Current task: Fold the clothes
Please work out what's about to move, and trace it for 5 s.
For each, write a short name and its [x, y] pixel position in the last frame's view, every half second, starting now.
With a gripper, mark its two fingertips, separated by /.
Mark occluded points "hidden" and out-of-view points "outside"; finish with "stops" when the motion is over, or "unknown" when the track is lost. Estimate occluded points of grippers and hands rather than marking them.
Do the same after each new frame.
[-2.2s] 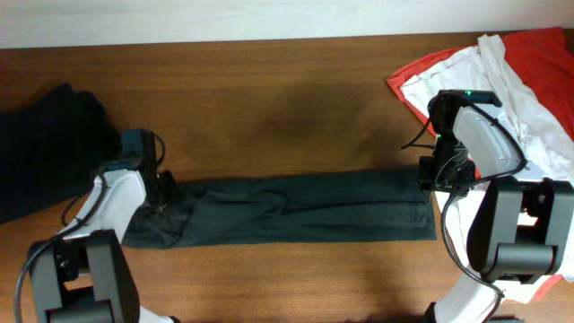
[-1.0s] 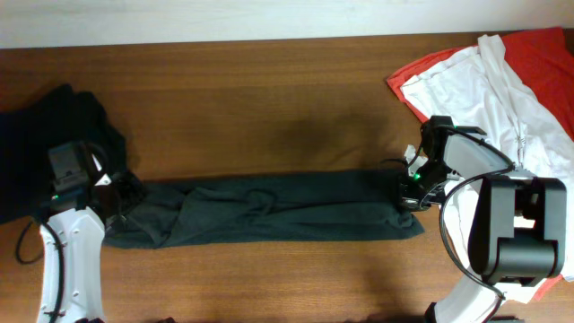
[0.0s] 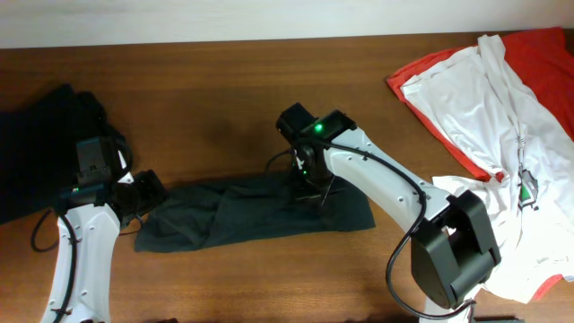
dark green garment: [257, 208] [257, 208] [257, 208] [200, 199] [251, 199] [255, 196] [257, 199] [267, 200] [276, 205] [272, 214] [273, 214]
robot's left gripper: [130, 207]/[157, 189] [138, 216]/[174, 205] [153, 214]/[179, 206] [111, 183]/[112, 182] [248, 164]/[249, 164] [260, 142]/[289, 138] [186, 151]/[216, 139] [187, 157]/[217, 144] [195, 164]/[229, 160] [191, 213]/[224, 206] [241, 180]/[266, 187]
robot's right gripper: [301, 201]/[317, 198] [356, 187]/[380, 187] [359, 190]/[383, 191] [392, 182]/[417, 184] [394, 182]/[419, 184] [379, 182]/[405, 183] [253, 201]/[277, 191] [327, 206]/[342, 205] [318, 216]/[319, 216] [340, 209]/[348, 209] [316, 221]/[334, 219]

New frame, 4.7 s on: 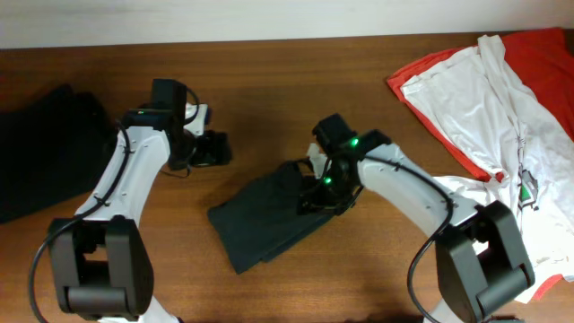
dark green garment: [273, 214] [273, 214] [273, 216] [112, 161] [47, 140] stops
robot's left gripper: [195, 159]/[229, 154] [239, 181]/[271, 187] [275, 185]/[276, 185] [65, 113]/[66, 113] outside [188, 103]/[227, 104] [168, 185]/[214, 189] [140, 236]/[196, 246] [146, 253]/[200, 262] [146, 253]/[200, 261] [157, 202]/[207, 207]
robot's right gripper: [298, 214]/[313, 213] [348, 198]/[368, 199] [356, 213]/[377, 214] [362, 216]/[383, 216] [364, 220]/[385, 220] [344, 211]/[384, 214] [386, 208]/[430, 209] [406, 222]/[454, 221] [407, 195]/[455, 194] stops

